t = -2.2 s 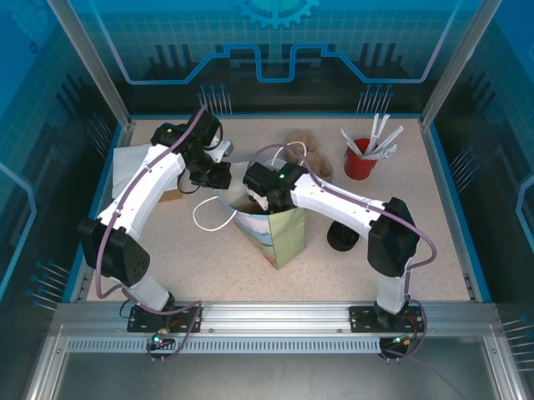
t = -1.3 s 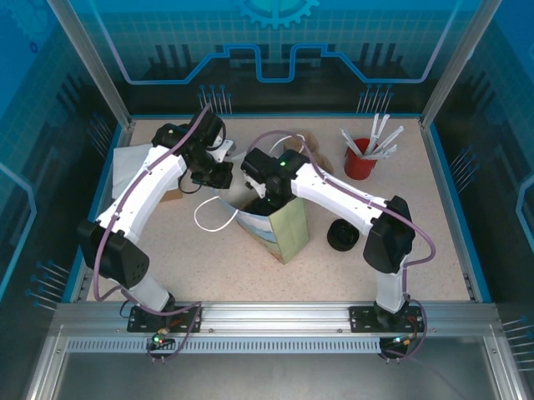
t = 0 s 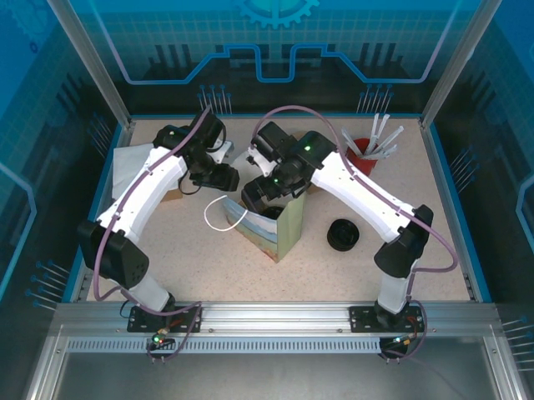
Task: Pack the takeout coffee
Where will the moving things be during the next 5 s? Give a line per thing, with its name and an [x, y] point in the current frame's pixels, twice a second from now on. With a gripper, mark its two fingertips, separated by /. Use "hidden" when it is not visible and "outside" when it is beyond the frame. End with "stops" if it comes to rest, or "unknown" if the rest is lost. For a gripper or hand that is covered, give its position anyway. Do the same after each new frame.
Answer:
white wrapped straw: [355, 148] hidden hidden hidden [354, 146] [353, 137] [354, 128] [364, 122] [350, 122] [300, 154] [249, 186]
robot's left gripper: [215, 184]/[232, 187] [203, 167]/[223, 164] [187, 166]/[210, 162] [179, 171]/[204, 167] [179, 171]/[205, 167] [178, 171]/[205, 167] [178, 171]/[205, 167] [178, 171]/[205, 167] [173, 173]/[202, 166] [163, 175]/[193, 166] [163, 175]/[193, 166]
robot's right gripper: [252, 204]/[280, 189] [265, 179]/[290, 168] [325, 153]/[348, 147] [358, 142]/[381, 144] [363, 137]/[381, 141] [372, 140]/[372, 140] [377, 130]/[378, 130] [380, 113]/[380, 113] [362, 116]/[363, 116] [282, 160]/[283, 160] [250, 176]/[255, 173]

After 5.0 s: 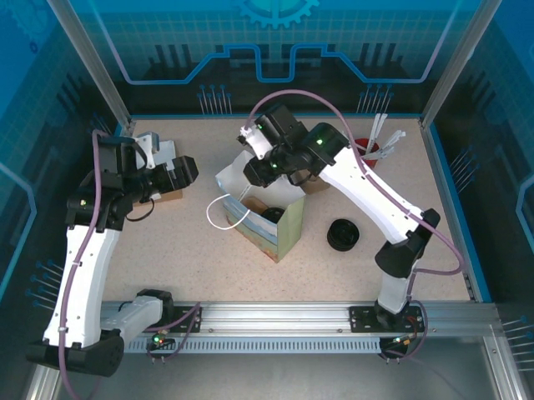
white wrapped straw: [249, 186] [257, 196] [265, 206] stops
white paper napkin: [145, 170] [145, 170] [145, 170] [145, 170] [145, 170] [145, 170] [145, 170] [145, 170] [145, 168] [145, 158] [166, 123]
robot's left gripper: [163, 175]/[193, 166] [154, 175]/[181, 162] [146, 175]/[163, 167] [158, 168]/[174, 166] [160, 172]/[176, 171] [165, 174]/[177, 173] [166, 174]/[176, 174] [166, 175]/[174, 175] [169, 175]/[170, 175] [156, 153]/[156, 153] [154, 126]/[154, 126]
robot's right gripper: [250, 176]/[255, 173] [270, 161]/[284, 151] [309, 171]/[334, 159] [313, 175]/[345, 162] [315, 176]/[346, 164] [315, 177]/[346, 165] [314, 178]/[344, 166] [313, 177]/[344, 166] [313, 177]/[344, 165] [307, 176]/[336, 163] [247, 175]/[267, 147]

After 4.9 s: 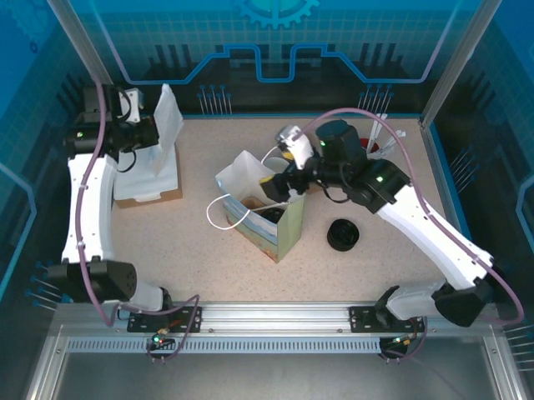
white paper napkin: [164, 130] [172, 97] [203, 107] [212, 113] [214, 129] [212, 148] [221, 155] [231, 161] [239, 170] [252, 179] [261, 189]
robot's left gripper: [153, 132]/[153, 132] [156, 107]/[156, 107] [181, 116]/[181, 116] [194, 127]/[194, 127] [204, 134]/[204, 134] [215, 138]/[215, 138] [218, 136]/[218, 136] [213, 131]/[215, 137] [178, 151]/[192, 164] [179, 155]/[193, 165] [181, 154]/[195, 162]
robot's right gripper: [263, 181]/[284, 156] [196, 161]/[211, 127] [203, 157]/[214, 122] [217, 142]/[229, 104] [205, 158]/[209, 119] [204, 159]/[206, 126] [207, 149]/[208, 139] [223, 143]/[224, 141] [225, 158]/[225, 157] [232, 167]/[232, 167] [248, 170]/[248, 170]

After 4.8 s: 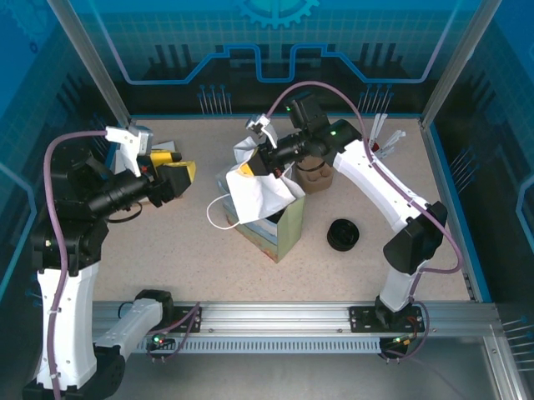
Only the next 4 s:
white paper napkin: [259, 184] [262, 195] [259, 199] [258, 195] [259, 191] stops
robot's left gripper: [180, 155]/[194, 163] [182, 153]/[196, 161] [182, 153]/[196, 161] [182, 152]/[196, 160] [169, 161]/[196, 160] [140, 191]/[166, 176] [143, 200]/[170, 190] [148, 201]/[175, 192] [170, 190]/[197, 187]
robot's right gripper: [243, 169]/[243, 169] [254, 178]/[254, 177] [252, 195]/[255, 187] [251, 187]/[259, 170] [292, 174]/[316, 153] [358, 199]/[392, 197] [365, 199]/[394, 205] [352, 187]/[381, 187] [351, 186]/[379, 184]

